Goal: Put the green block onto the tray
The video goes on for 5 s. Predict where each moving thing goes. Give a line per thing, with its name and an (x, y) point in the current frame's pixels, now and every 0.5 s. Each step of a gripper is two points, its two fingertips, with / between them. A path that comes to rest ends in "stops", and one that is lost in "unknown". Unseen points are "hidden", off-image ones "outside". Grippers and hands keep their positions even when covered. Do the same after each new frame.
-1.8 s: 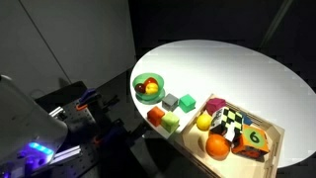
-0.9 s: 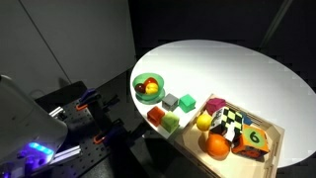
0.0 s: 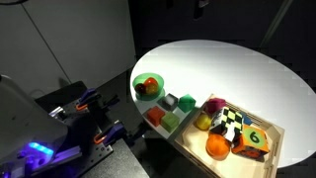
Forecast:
gripper: (196, 20)/(170, 10) (194, 36)/(173, 26) (194, 40)/(175, 30) (194, 41)/(175, 31) (191, 56)/(174, 45) (194, 67)/(178, 56) (195, 74)/(181, 62) (198, 83)/(185, 72) (200, 93)/(188, 82) (198, 101)/(187, 89) (197, 102)/(185, 90)

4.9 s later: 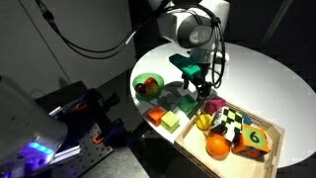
green block: (187, 103) (187, 103) (187, 103) (187, 103) (187, 103) (188, 102) (190, 95) (192, 92) (197, 96) (204, 107) (210, 119)
gripper: (197, 102)/(186, 90) (196, 102)/(184, 91) (195, 104)/(182, 92) (195, 105)/(182, 94) (194, 106)/(183, 97) (193, 104)/(185, 98) (196, 96)/(188, 90) (198, 94)/(189, 87) (204, 99)/(194, 90) (212, 113)/(201, 102) (218, 127)/(206, 114)

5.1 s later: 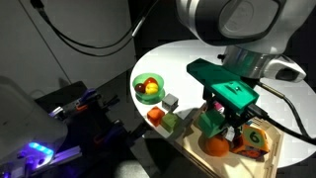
green block: (212, 123) (225, 128) (238, 133) (246, 140) (248, 145) (251, 165) (252, 168) stops
orange fruit: (218, 145) (218, 145) (218, 145) (218, 145) (218, 145) (214, 145) (210, 143) (214, 144) (217, 145) (214, 144) (213, 144)
gripper: (220, 128)/(208, 115) (235, 133)/(221, 118) (249, 142)/(234, 125) (259, 150)/(242, 131) (260, 154)/(244, 136) (268, 160)/(244, 134) (273, 158)/(242, 128) (267, 138)/(237, 113) (250, 125)/(221, 105) (236, 121)/(207, 103) (225, 115)/(195, 99)

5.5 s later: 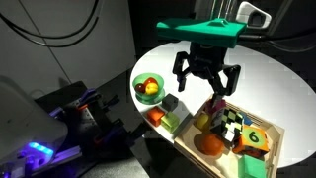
gripper: (211, 108)/(182, 93) (201, 99)/(174, 84) (195, 90)/(168, 75) (182, 76)/(157, 64) (169, 63)/(147, 53) (156, 59)/(136, 49) (146, 59)/(130, 49) (143, 51)/(130, 43) (131, 47)/(117, 39) (122, 40)/(109, 33) (122, 39)/(109, 32)

